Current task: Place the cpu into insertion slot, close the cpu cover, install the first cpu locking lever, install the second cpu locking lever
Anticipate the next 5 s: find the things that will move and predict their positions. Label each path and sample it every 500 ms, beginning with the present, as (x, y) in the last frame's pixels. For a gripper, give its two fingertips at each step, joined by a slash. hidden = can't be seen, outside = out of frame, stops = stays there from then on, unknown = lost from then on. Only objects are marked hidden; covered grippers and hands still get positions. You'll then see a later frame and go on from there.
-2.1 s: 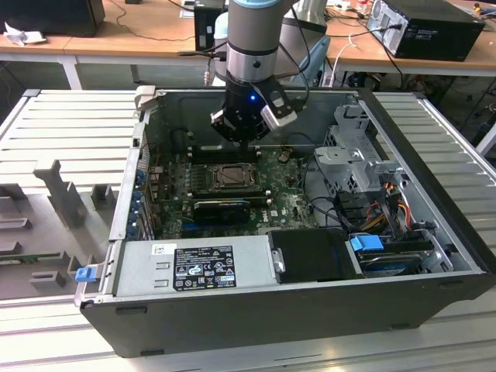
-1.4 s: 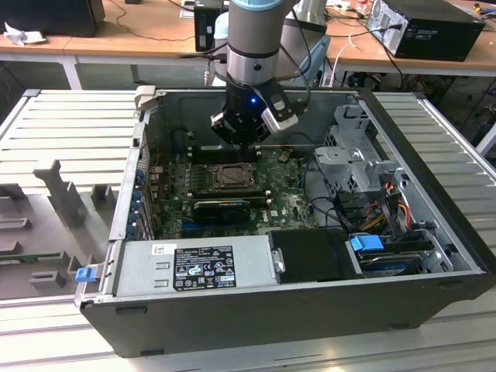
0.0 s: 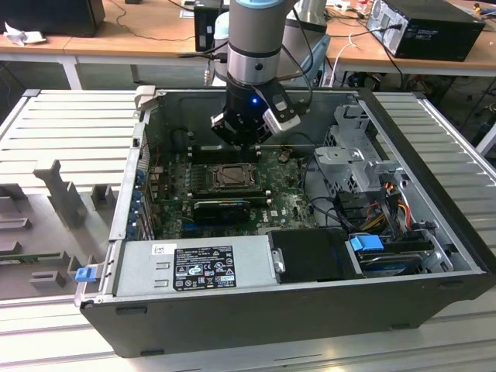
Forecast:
gripper: (243, 159)/(243, 159) (244, 156)/(243, 156) (244, 160)/(244, 160) (245, 166)/(245, 166) (245, 168)/(245, 168) (245, 170)/(245, 170) (246, 172)/(245, 172) (245, 166)/(245, 166) (244, 159)/(244, 159) (245, 171)/(245, 171) (244, 178)/(244, 178)

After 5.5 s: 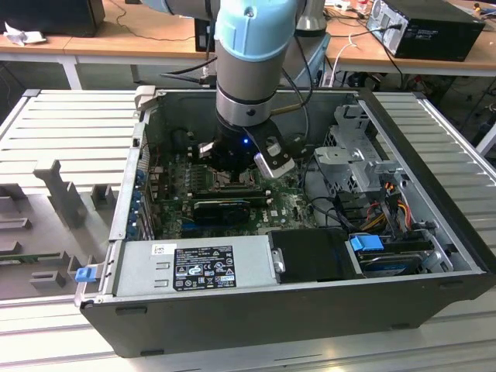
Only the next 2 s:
gripper: (235, 181)/(234, 181) (227, 184)/(226, 184) (215, 188)/(215, 188) stops

